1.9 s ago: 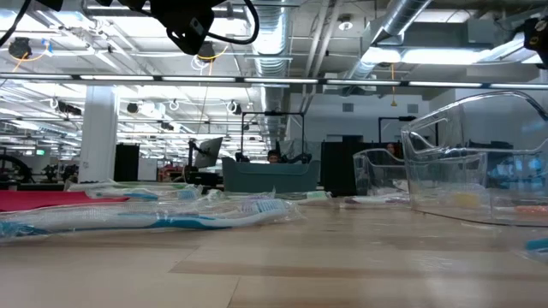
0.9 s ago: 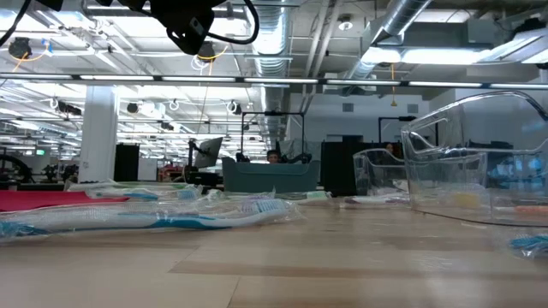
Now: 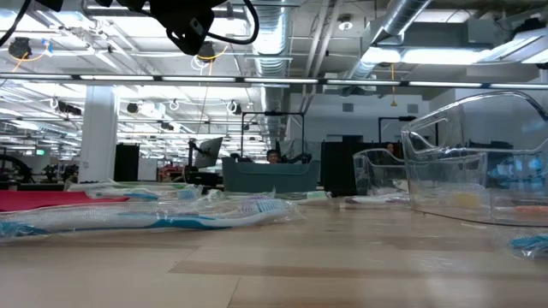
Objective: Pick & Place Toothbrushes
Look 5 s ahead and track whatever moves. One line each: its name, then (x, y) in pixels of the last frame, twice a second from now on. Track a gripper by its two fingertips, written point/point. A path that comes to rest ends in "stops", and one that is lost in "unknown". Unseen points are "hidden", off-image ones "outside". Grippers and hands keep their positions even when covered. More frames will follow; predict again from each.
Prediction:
wrapped blue and white toothbrush: (536, 246) (536, 246) (536, 238) (537, 234) (527, 232) (503, 177) (467, 105) (451, 59) (435, 12) (358, 9) (318, 18)
robot's left gripper: outside outside outside outside outside outside (231, 11)/outside (208, 68)/(189, 46) (180, 95)/(158, 74) (166, 96)/(143, 73) (167, 88)/(145, 64)
robot's right gripper: outside outside outside outside outside outside (535, 113)/(535, 113) (468, 85)/(468, 85) outside outside outside

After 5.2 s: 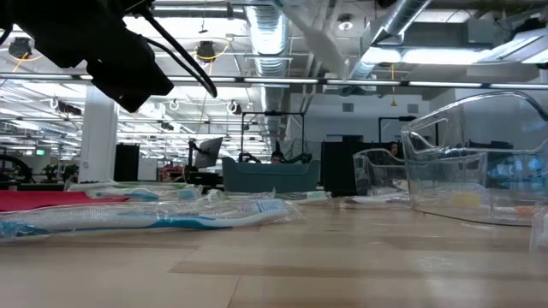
wrapped blue and white toothbrush: (307, 26) hidden hidden hidden hidden hidden hidden hidden (273, 7) (232, 5) (260, 58)
robot's left gripper: (169, 88)/(148, 65) (204, 71)/(195, 55) outside outside outside outside outside outside outside outside (273, 52)/(273, 52)
robot's right gripper: outside outside outside outside outside outside outside outside outside outside (325, 5)/(312, 27)

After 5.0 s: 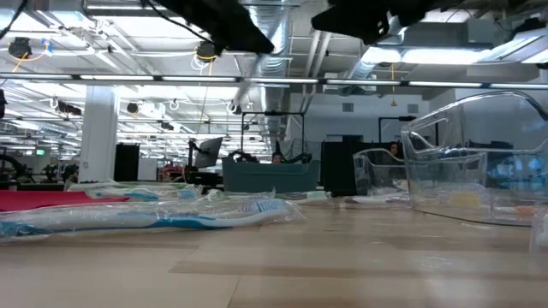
wrapped blue and white toothbrush: (260, 58) (280, 100) (276, 112) (276, 121) (275, 142) (273, 142) (272, 144) (273, 150) (274, 156) (274, 162) (273, 168)
robot's left gripper: (273, 52)/(273, 52) (287, 107)/(288, 107) (287, 102)/(287, 102) (283, 119)/(283, 119) (283, 141)/(283, 141) (280, 140)/(280, 141) (278, 156)/(278, 157) (281, 154)/(281, 154) (282, 156)/(282, 157) (279, 168)/(279, 168) (276, 168)/(276, 168)
robot's right gripper: (325, 5)/(312, 27) (319, 72)/(300, 81) (310, 94)/(299, 98) (319, 81)/(308, 85) (326, 80)/(314, 85) (329, 72)/(319, 74) (349, 67)/(336, 71) (355, 71)/(339, 78) (353, 72)/(339, 78) stops

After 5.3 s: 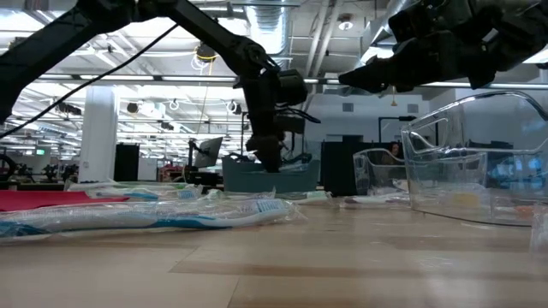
robot's left gripper: (276, 175)/(276, 175) (275, 182)/(275, 182) (276, 181)/(276, 181) (277, 179)/(275, 182) (275, 176)/(272, 180) (278, 178)/(275, 181) (279, 168)/(275, 172) (285, 120)/(285, 121) (276, 72)/(275, 68) (257, 24)/(252, 17) (218, 48)/(210, 41)
robot's right gripper: (352, 75)/(338, 80) (352, 77)/(338, 82) (352, 77)/(338, 82) (352, 77)/(338, 83) (353, 78)/(339, 83) (353, 78)/(339, 83) (353, 79)/(339, 84) (354, 57)/(338, 64) outside/(341, 11) outside outside

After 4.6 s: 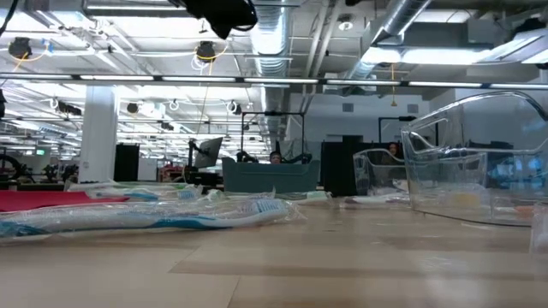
robot's left gripper: (255, 20)/(251, 13) (210, 36)/(201, 29) outside outside outside (220, 56)/(214, 49) (194, 121)/(194, 120) (160, 182)/(160, 184) (157, 186)/(157, 189) (155, 190)/(155, 192) (152, 197)/(152, 197)
robot's right gripper: outside outside outside outside outside outside outside/(290, 3) (303, 19)/(293, 37) stops

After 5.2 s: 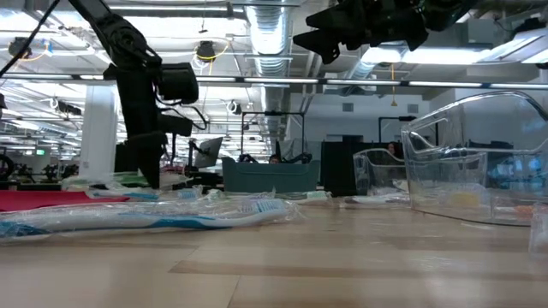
wrapped green and white toothbrush: (126, 180) (137, 156) (165, 125) (192, 79) (218, 34) (230, 9) (230, 7) (229, 9) (229, 15) (228, 21) (228, 26)
robot's left gripper: (157, 187)/(157, 187) (171, 158)/(171, 158) (197, 120)/(197, 119) (228, 76)/(228, 75) (244, 6)/(244, 5) outside outside outside outside outside outside
robot's right gripper: (305, 22)/(293, 39) (305, 11)/(292, 28) outside/(290, 6) outside/(290, 12) outside outside/(264, 3) outside outside/(219, 12) (218, 6)/(218, 10) (218, 21)/(218, 22) (218, 47)/(218, 47)

